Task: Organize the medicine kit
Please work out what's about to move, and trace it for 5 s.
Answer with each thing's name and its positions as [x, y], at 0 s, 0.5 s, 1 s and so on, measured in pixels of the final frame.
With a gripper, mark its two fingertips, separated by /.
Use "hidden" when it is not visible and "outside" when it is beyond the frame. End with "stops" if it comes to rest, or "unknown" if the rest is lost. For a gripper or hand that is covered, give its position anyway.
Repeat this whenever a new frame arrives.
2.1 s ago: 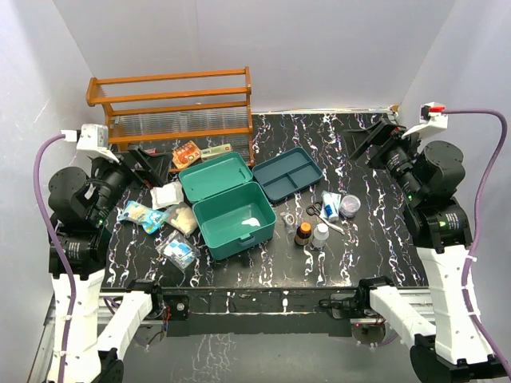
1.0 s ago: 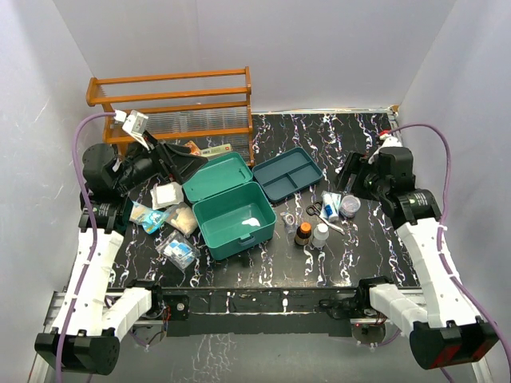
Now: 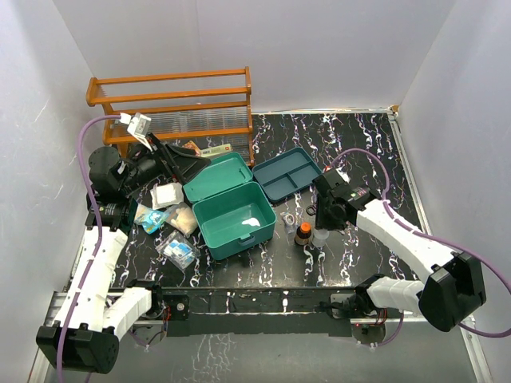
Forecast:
white bottle with green label: [320, 235] [317, 214] [284, 195] [251, 200] [245, 208] [242, 213] [243, 212] [241, 198] [240, 211] [250, 218] [257, 218]
robot's left gripper: [195, 151]/[210, 159] [204, 159]/[218, 166] [240, 176]/[251, 189] [244, 188]/[251, 201] [244, 203]/[248, 211] [246, 207]/[247, 214] [246, 208]/[249, 214] [237, 193]/[245, 190] [235, 212]/[245, 205] [245, 224]/[255, 216] [252, 222]/[263, 212]
robot's right gripper: [319, 227]/[328, 228] [320, 208]/[329, 208] [283, 182]/[291, 180] [258, 188]/[262, 186] [252, 195]/[256, 193] [249, 200]/[252, 198] [245, 195]/[254, 190] [282, 159]/[302, 161] [284, 166]/[303, 169] [285, 168]/[304, 172] [287, 170]/[307, 174]

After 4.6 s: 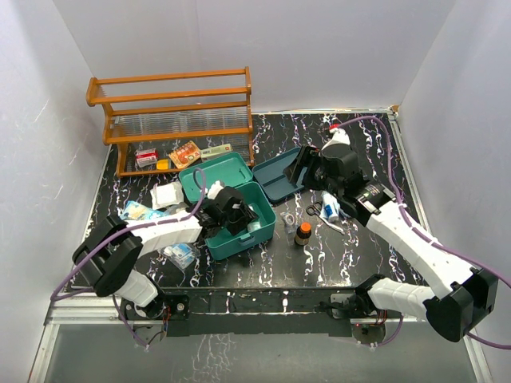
brown bottle with orange cap: [303, 234] [303, 234] [303, 234] [303, 234] [303, 234] [303, 234] [303, 234] [305, 233] [303, 225] [285, 207] [265, 203]
robot's left gripper: [247, 223]/[256, 216] [252, 222]/[263, 212] [250, 222]/[261, 214] [241, 212]/[257, 206] [224, 198]/[243, 199] [226, 190]/[246, 199] [236, 208]/[252, 220] [241, 211]/[256, 223] [238, 204]/[255, 215] [254, 175]/[273, 194] [256, 177]/[269, 195]
robot's right gripper: [285, 170]/[305, 174] [288, 170]/[307, 174] [288, 170]/[308, 175] [290, 179]/[312, 182] [293, 193]/[315, 195] [294, 205]/[318, 206] [299, 225]/[320, 225] [301, 227]/[317, 227] [303, 225]/[312, 225] [285, 190]/[294, 189] [264, 191]/[270, 189]

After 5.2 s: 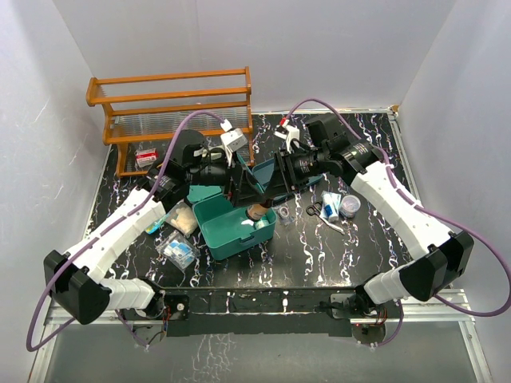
brown bottle with orange cap: [259, 208] [255, 212] [250, 211] [239, 200] [225, 197] [236, 207] [242, 214] [244, 220] [246, 223] stops
robot's left gripper: [257, 182]/[266, 199] [260, 197]/[265, 210] [262, 204]/[265, 211] [243, 202]/[252, 206] [222, 196]/[233, 193] [240, 207]/[251, 207] [240, 215]/[251, 212] [240, 227]/[251, 221] [243, 232]/[256, 223] [244, 233]/[261, 223] [238, 222]/[260, 213]
robot's right gripper: [263, 195]/[269, 193] [260, 199]/[264, 197] [259, 197]/[263, 195] [265, 181]/[282, 177] [275, 174]/[296, 176] [278, 185]/[299, 187] [284, 187]/[306, 189] [295, 194]/[317, 195] [299, 192]/[321, 193] stops

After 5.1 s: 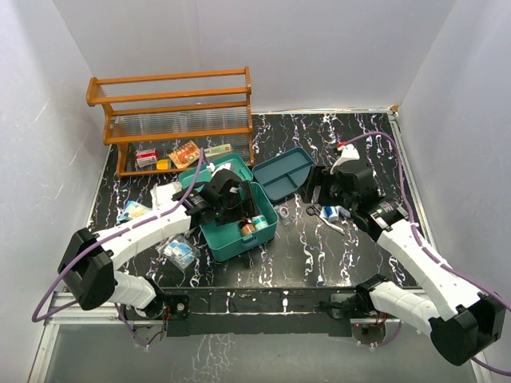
blue cotton swab packet: [142, 216] [142, 216] [142, 216] [142, 216] [142, 216] [142, 216] [143, 216] [146, 215] [139, 204] [132, 182] [172, 150]
white gauze packet: [167, 195] [167, 195] [167, 195] [167, 195] [167, 195] [167, 195] [167, 195] [167, 195] [163, 196] [157, 199] [157, 199]
robot's left gripper: [236, 218]/[259, 212] [235, 202]/[257, 208] [231, 180]/[252, 191] [197, 168]/[221, 166] [162, 189]/[184, 174] [150, 203]/[168, 184] [132, 223]/[146, 202] [128, 222]/[136, 209] [128, 211]/[129, 208] [109, 180]/[110, 177] [162, 139]/[164, 137]
robot's right gripper: [299, 189]/[322, 189] [294, 187]/[316, 185] [285, 189]/[307, 188] [275, 184]/[296, 182] [254, 189]/[272, 183] [264, 194]/[276, 190] [269, 192]/[280, 189] [266, 192]/[278, 187] [266, 187]/[278, 182] [250, 172]/[263, 166] [223, 158]/[242, 152]

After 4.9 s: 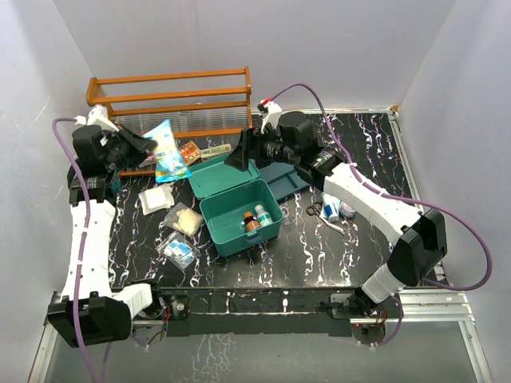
blue cotton swab packet: [167, 152] [208, 136] [212, 135] [226, 143] [236, 162] [242, 174] [244, 181] [242, 187] [235, 191] [228, 203] [228, 210]
robot's left gripper: [154, 143]/[156, 141] [199, 125]/[200, 123] [204, 125]/[205, 122] [189, 125]/[208, 121] [217, 147]/[230, 154] [228, 158]/[234, 166] [234, 170]/[236, 173] [234, 172]/[235, 173] [227, 179]/[229, 181] [222, 192]/[224, 194] [224, 197]/[227, 199]
robot's right gripper: [225, 160]/[244, 154] [211, 143]/[228, 142] [210, 142]/[214, 142] [223, 150]/[225, 149] [235, 171]/[236, 168] [241, 184]/[241, 182] [242, 188]/[242, 185] [246, 189]/[248, 180] [253, 180]/[260, 166] [265, 165]/[281, 159] [277, 158]/[294, 156]

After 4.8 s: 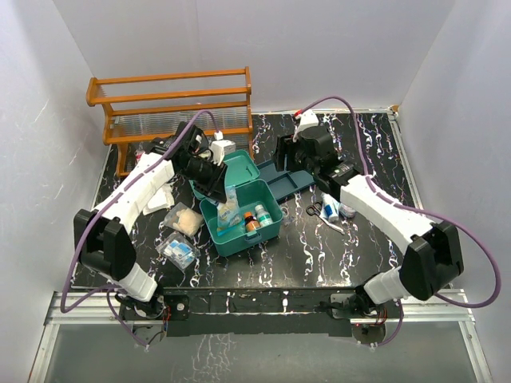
blue cotton swab packet: [228, 210] [229, 211] [228, 220] [225, 221] stops
robot's left gripper: [224, 199]/[226, 201] [227, 200]/[229, 201] [227, 216]/[230, 218] [218, 208]/[231, 214] [215, 204]/[227, 210] [220, 206]/[229, 211] [225, 209]/[232, 213] [224, 218]/[231, 222] [224, 223]/[231, 227] [226, 206]/[237, 212] [180, 180]/[201, 176]
robot's right gripper: [274, 157]/[290, 154] [279, 161]/[295, 159] [280, 163]/[296, 161] [280, 165]/[295, 163] [280, 166]/[296, 164] [280, 166]/[295, 164] [280, 167]/[296, 165] [281, 168]/[297, 166] [283, 170]/[299, 168] stops

